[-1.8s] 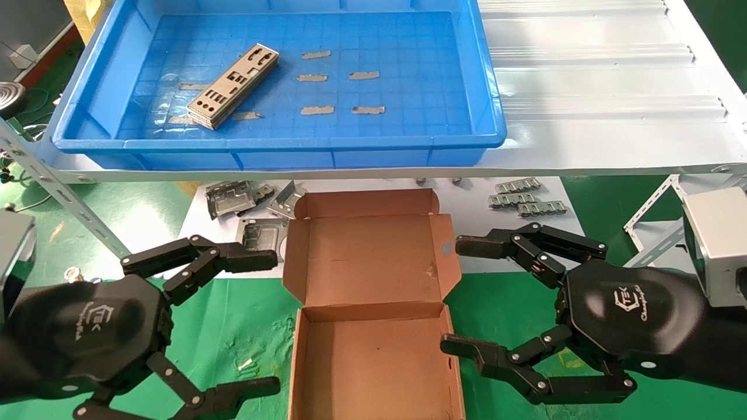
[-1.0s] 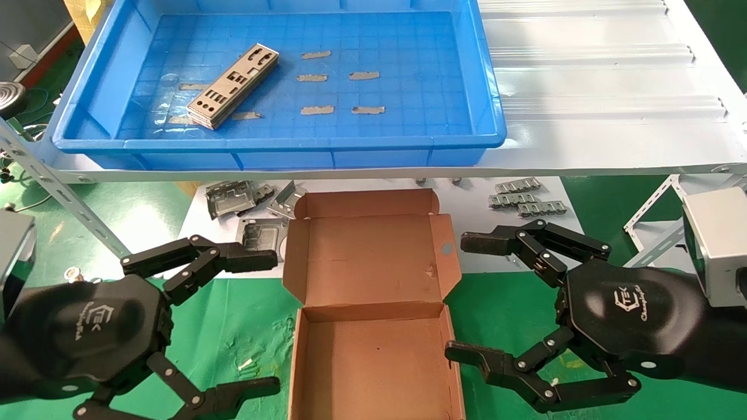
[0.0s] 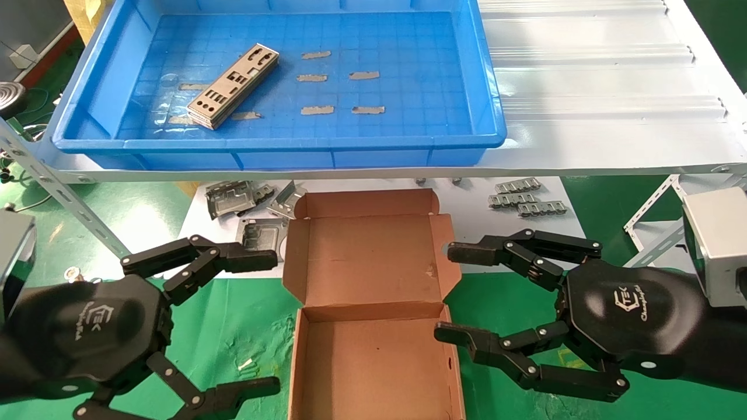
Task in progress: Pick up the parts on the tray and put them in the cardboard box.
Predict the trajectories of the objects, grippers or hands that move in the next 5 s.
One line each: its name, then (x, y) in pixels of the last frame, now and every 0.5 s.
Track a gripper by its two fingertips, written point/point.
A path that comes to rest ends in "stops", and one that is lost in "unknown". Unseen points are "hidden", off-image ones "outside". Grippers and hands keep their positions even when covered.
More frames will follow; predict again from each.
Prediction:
perforated metal I/O plate: (233, 84) (233, 84) (233, 84) (233, 84) (233, 84) (233, 84) (233, 84) (233, 84) (233, 81) (229, 68) (229, 73)
perforated metal I/O plate: (233, 87) (233, 87) (233, 87) (233, 87) (233, 87) (233, 87) (233, 87) (233, 87) (233, 84) (229, 71) (229, 76)
left gripper: (277, 259)/(279, 385) (277, 259)/(279, 385) (279, 209)/(289, 329) (263, 91)/(294, 165) (244, 38)/(288, 78) (236, 49)/(280, 82) (229, 44)/(272, 79) (235, 50)/(267, 76) (241, 52)/(263, 71) (238, 40)/(261, 59) (236, 42)/(261, 62)
right gripper: (448, 252)/(435, 331) (437, 272)/(431, 303) (436, 280)/(433, 294) (435, 282)/(434, 291) (435, 281)/(434, 292) (437, 275)/(431, 299) (445, 255)/(433, 325) (456, 246)/(441, 341) (461, 241)/(446, 350) stops

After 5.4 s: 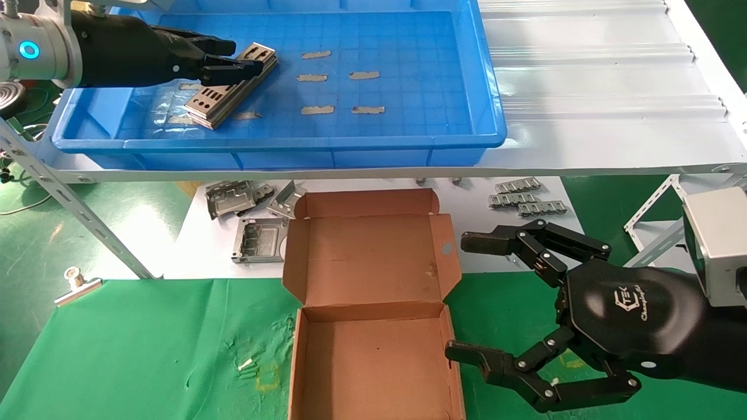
perforated metal I/O plate: (230, 82) (227, 80) (224, 78) (218, 76) stops
left gripper: (235, 47)/(263, 68) (240, 47)/(259, 61) (243, 47)/(254, 54) (243, 43)/(252, 48) (234, 43)/(250, 51) (224, 43)/(246, 57) (204, 44)/(245, 63) (198, 51)/(246, 66) (205, 50)/(248, 61) (215, 50)/(250, 57) (221, 49)/(244, 56)

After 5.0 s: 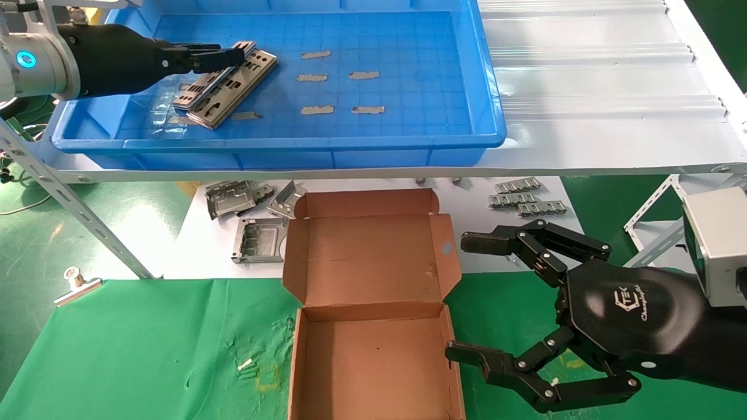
perforated metal I/O plate: (215, 75) (219, 67) (237, 68) (277, 108) (319, 222) (347, 277) (375, 333) (381, 344) stops
left gripper: (221, 49)/(244, 56) (228, 40)/(251, 49) (251, 39)/(272, 53) (302, 78)/(316, 105) (350, 192)/(357, 234) (375, 247)/(382, 287) (399, 302)/(407, 340) (406, 310)/(420, 371) (397, 302)/(414, 377) (377, 290)/(394, 372) (345, 275)/(361, 366)

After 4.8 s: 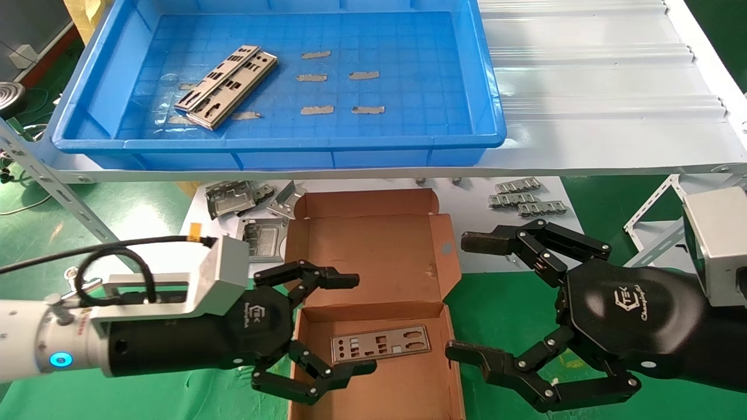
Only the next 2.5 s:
left gripper: (358, 280)/(376, 366) (326, 268)/(340, 365) (289, 261)/(294, 380) (277, 260)/(279, 387) stops

